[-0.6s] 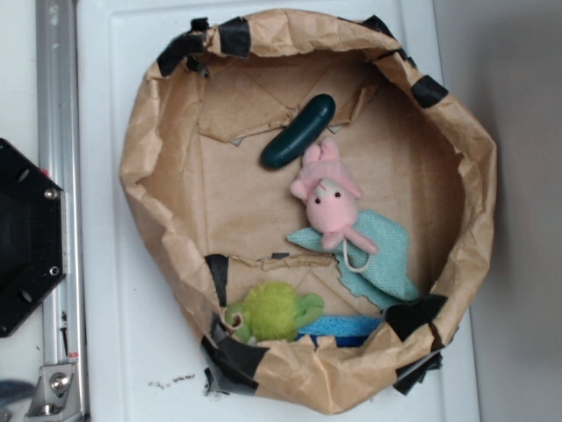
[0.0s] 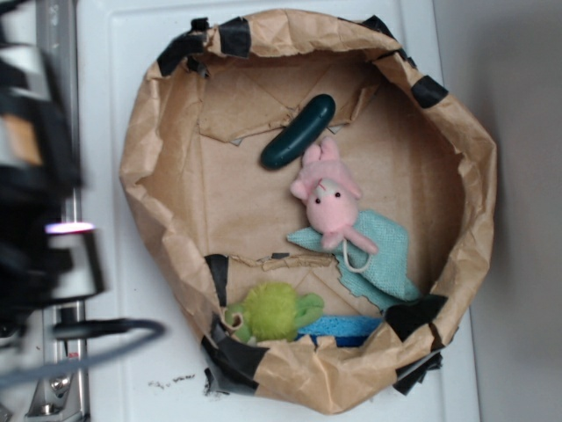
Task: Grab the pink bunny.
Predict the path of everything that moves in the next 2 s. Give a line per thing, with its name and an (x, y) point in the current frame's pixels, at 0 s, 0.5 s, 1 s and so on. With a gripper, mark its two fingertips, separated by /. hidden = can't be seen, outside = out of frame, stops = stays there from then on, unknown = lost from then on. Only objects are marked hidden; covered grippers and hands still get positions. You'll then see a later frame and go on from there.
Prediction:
pink plush bunny: (329, 195) (331, 195) (337, 189) (353, 174) (376, 158)
dark green toy cucumber: (299, 132) (299, 132) hidden hidden (237, 107)
black robot gripper: (42, 98)/(72, 229) (302, 151)/(278, 227) (340, 158)/(316, 208) (344, 154)/(326, 191) (357, 137)/(335, 179)

